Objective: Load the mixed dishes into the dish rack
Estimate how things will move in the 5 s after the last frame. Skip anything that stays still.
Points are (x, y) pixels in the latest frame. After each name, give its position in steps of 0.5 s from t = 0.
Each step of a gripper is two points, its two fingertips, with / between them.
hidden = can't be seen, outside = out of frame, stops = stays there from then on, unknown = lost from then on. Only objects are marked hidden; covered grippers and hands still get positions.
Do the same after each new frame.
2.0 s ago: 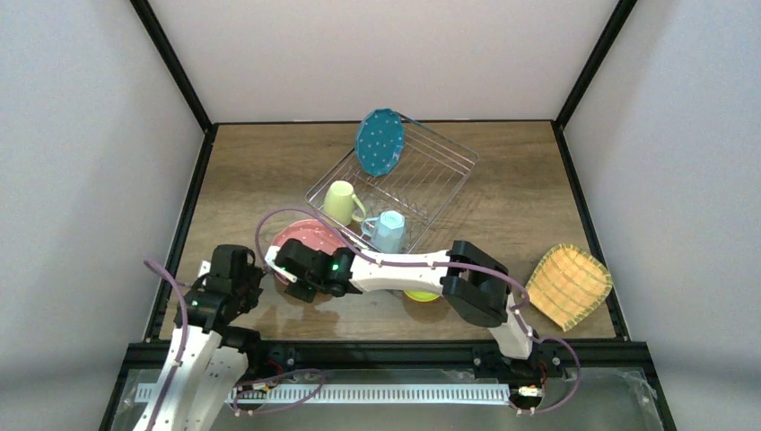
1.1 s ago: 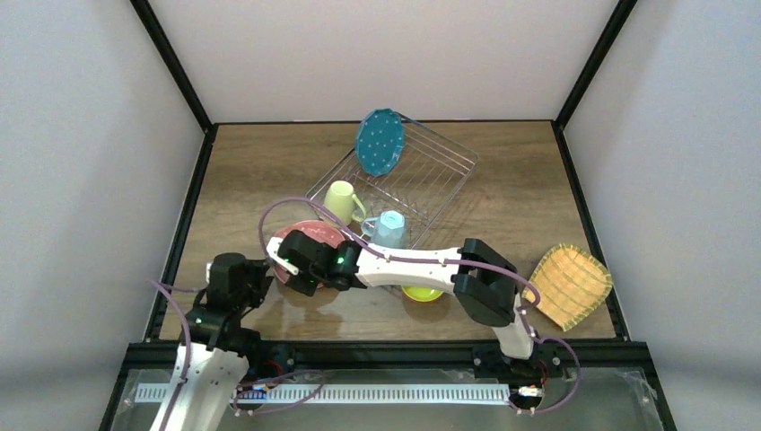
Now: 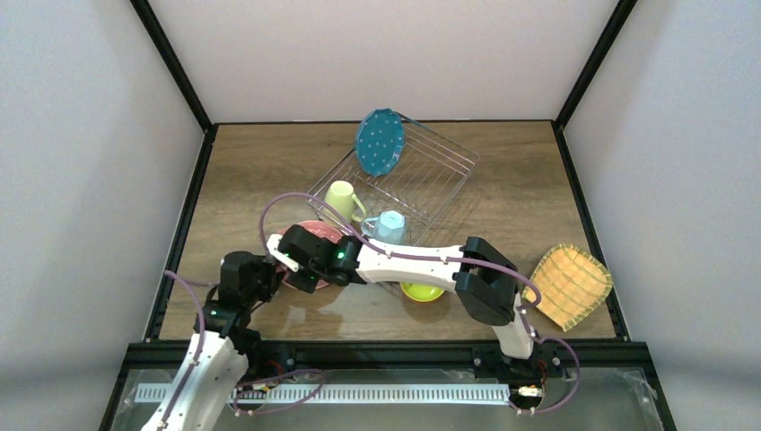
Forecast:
dark pink dotted plate: (307, 250) (308, 249) (308, 247) (302, 246) (283, 234) (272, 187) (295, 154) (324, 126) (354, 119) (371, 130) (389, 142)
left gripper: (283, 265)/(281, 279) (284, 263)/(283, 274) (285, 261)/(284, 267) (280, 258)/(281, 263) (266, 240)/(267, 245) (257, 187)/(257, 191) (287, 150)/(290, 154) (317, 124)/(321, 128) (342, 123)/(346, 126) (363, 132)/(367, 135) (384, 142)/(388, 144)
right gripper: (284, 270)/(290, 276) (286, 269)/(292, 275) (287, 266)/(293, 272) (286, 261)/(293, 269) (289, 239)/(300, 251) (316, 208)/(328, 222) (371, 176)/(379, 189) (411, 153)/(417, 165) (423, 147)/(429, 158) stops

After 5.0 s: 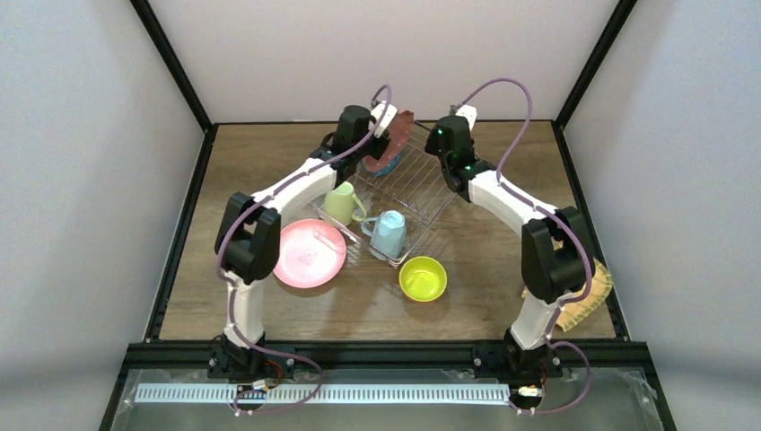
left gripper: (384, 142)/(388, 144) (388, 146)/(391, 149) (389, 147)/(392, 150) (386, 147)/(392, 150) (383, 146)/(392, 150) (377, 142)/(389, 147) (354, 126)/(367, 131) (320, 171)/(331, 178) (298, 224)/(304, 236) (287, 251)/(285, 266) (287, 246)/(286, 261)
right gripper: (426, 144)/(432, 155) (426, 148)/(432, 158) (426, 148)/(432, 158) (426, 148)/(432, 159) (426, 149)/(432, 160) (426, 150)/(432, 161) (425, 140)/(431, 151) (407, 137)/(412, 150) (394, 151)/(398, 166) (391, 170)/(395, 185) (391, 170)/(395, 185)

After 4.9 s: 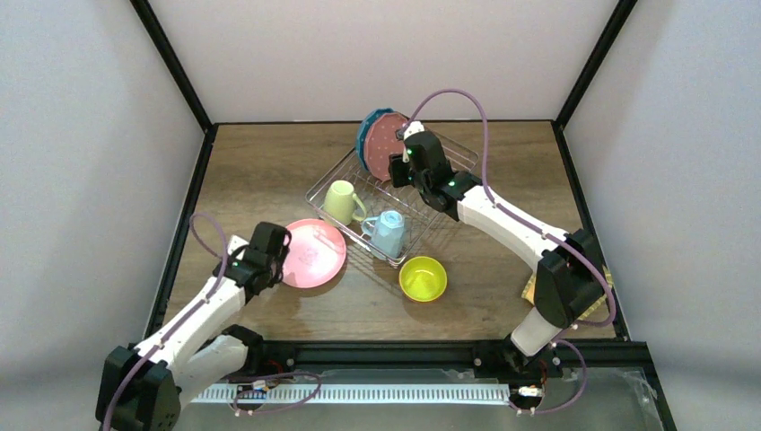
plain light pink plate: (308, 254) (308, 254) (308, 254) (309, 252) (306, 244) (294, 252) (268, 215) (254, 161) (293, 129) (344, 117) (381, 129)
left gripper: (287, 246)/(285, 262) (287, 244)/(287, 260) (288, 256)/(287, 273) (290, 258)/(290, 269) (287, 260)/(287, 264) (277, 267)/(278, 271) (263, 231)/(265, 235) (261, 177)/(265, 180) (291, 147)/(294, 151) (333, 135)/(337, 138) (369, 144)/(373, 146)
right gripper: (391, 170)/(395, 185) (391, 170)/(395, 185) (391, 170)/(395, 185) (391, 170)/(395, 185) (391, 170)/(395, 185) (391, 170)/(395, 185) (392, 165)/(396, 180) (429, 136)/(433, 150) (443, 132)/(451, 144) (450, 133)/(459, 145) (452, 133)/(461, 145)

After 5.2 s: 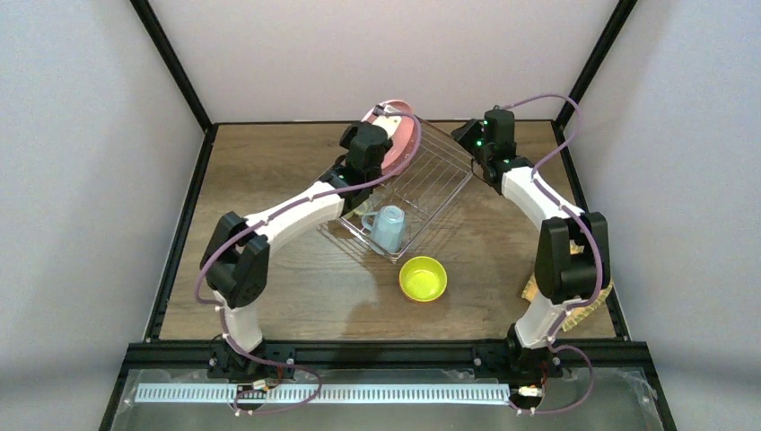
plain light pink plate: (392, 138) (396, 145) (398, 150) stops
left gripper: (380, 151)/(384, 154) (384, 151)/(388, 154) (387, 154)/(390, 156) (388, 157)/(392, 159) (385, 154)/(395, 160) (380, 143)/(395, 151) (375, 133)/(390, 141) (370, 129)/(384, 136) (363, 159)/(371, 171) (356, 189)/(358, 206) (358, 195)/(358, 211)
right gripper: (452, 133)/(460, 145) (452, 132)/(460, 144) (452, 132)/(460, 144) (452, 132)/(460, 144) (451, 134)/(459, 146) (452, 135)/(460, 146) (461, 139)/(470, 151) (482, 150)/(491, 161) (498, 195)/(511, 205) (515, 239)/(531, 249) (523, 245)/(538, 253)

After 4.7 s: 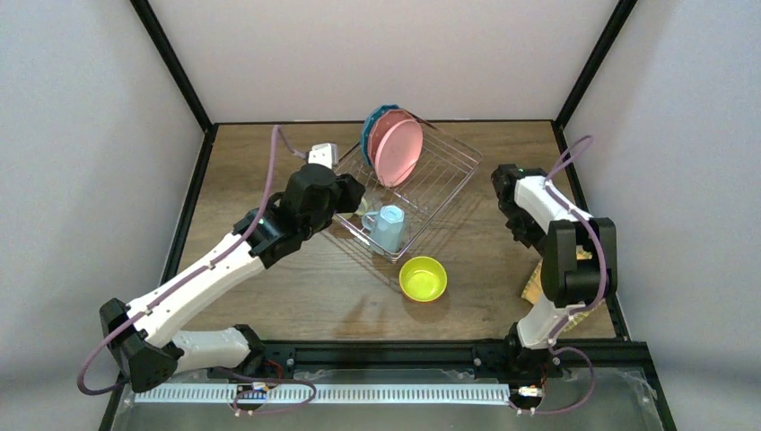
yellow woven tray: (568, 286) (568, 286) (569, 287) (570, 292) (554, 266) (526, 219) (489, 182) (448, 158) (418, 153) (403, 160) (402, 175)
left gripper: (358, 192)/(359, 208) (358, 197)/(357, 213) (356, 199)/(355, 215) (354, 200)/(352, 216) (352, 201)/(349, 217) (349, 202)/(347, 219) (348, 204)/(345, 220) (349, 207)/(346, 222) (351, 210)/(347, 225) stops
right gripper: (521, 240)/(536, 250) (525, 248)/(540, 255) (531, 254)/(541, 259) (537, 259)/(542, 262) (530, 234)/(535, 236) (516, 189)/(521, 191) (490, 155)/(495, 158) (456, 131)/(461, 135) (426, 127)/(431, 130) (410, 134)/(415, 137) (410, 150)/(415, 154)

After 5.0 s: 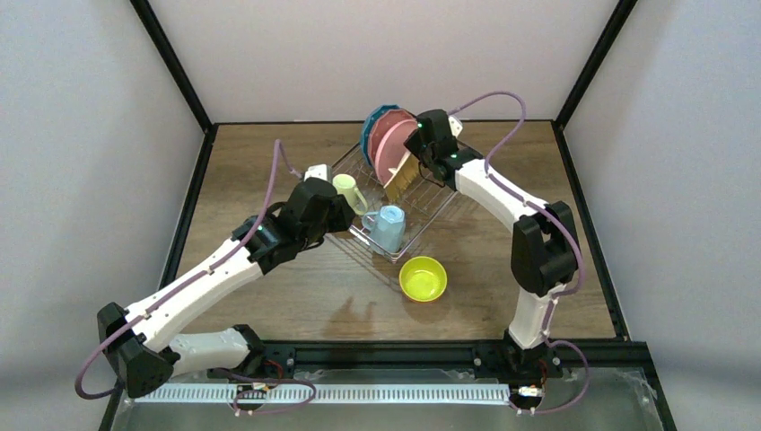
left gripper: (351, 213)/(347, 227) (351, 214)/(347, 229) (350, 216)/(347, 229) (350, 218)/(346, 230) (350, 220)/(346, 231) (349, 223)/(346, 231) (346, 222)/(343, 229) (342, 220)/(340, 227) (339, 217)/(337, 223) (337, 212)/(335, 221) (335, 206)/(331, 218)
right gripper: (410, 150)/(415, 154) (408, 149)/(413, 152) (409, 149)/(414, 153) (410, 150)/(415, 154) (411, 151)/(416, 155) (413, 153)/(418, 157) (415, 154)/(420, 158) (416, 155)/(421, 160) (414, 152)/(423, 160) (406, 143)/(419, 154) (399, 129)/(413, 140)

